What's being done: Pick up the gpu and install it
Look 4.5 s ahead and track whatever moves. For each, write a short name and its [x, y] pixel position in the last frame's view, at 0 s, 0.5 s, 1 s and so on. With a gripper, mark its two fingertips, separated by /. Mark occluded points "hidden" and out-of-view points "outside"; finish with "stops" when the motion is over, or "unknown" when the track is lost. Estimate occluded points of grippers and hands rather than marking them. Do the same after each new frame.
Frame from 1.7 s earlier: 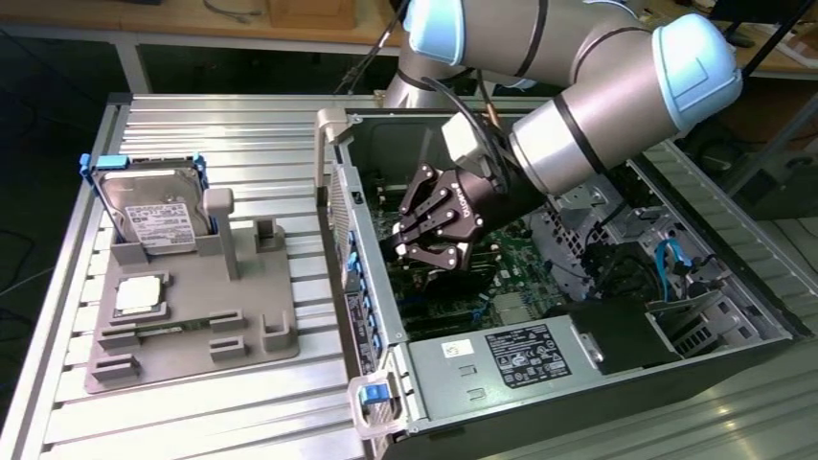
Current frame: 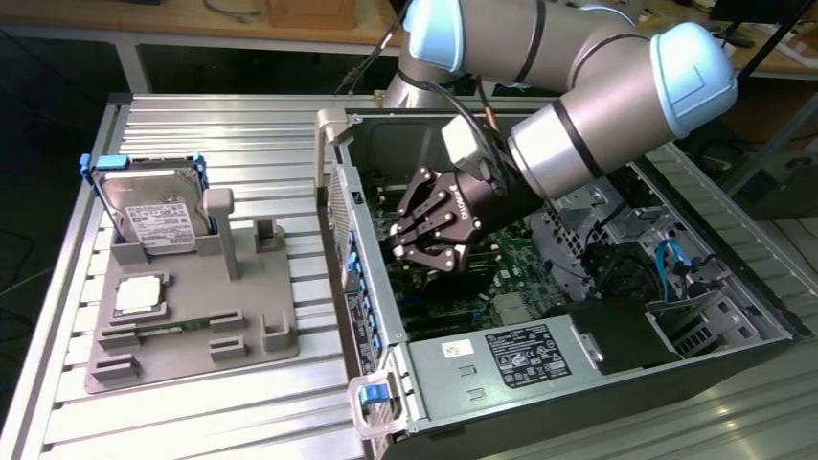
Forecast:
gripper: [380, 254]/[380, 254] [379, 255]/[379, 255] [378, 260]/[378, 260] [378, 261]/[378, 261] [380, 261]/[380, 261] [390, 258]/[390, 259] [401, 256]/[401, 257] [406, 256]/[406, 256] [406, 260]/[406, 261] [405, 264]/[405, 265]

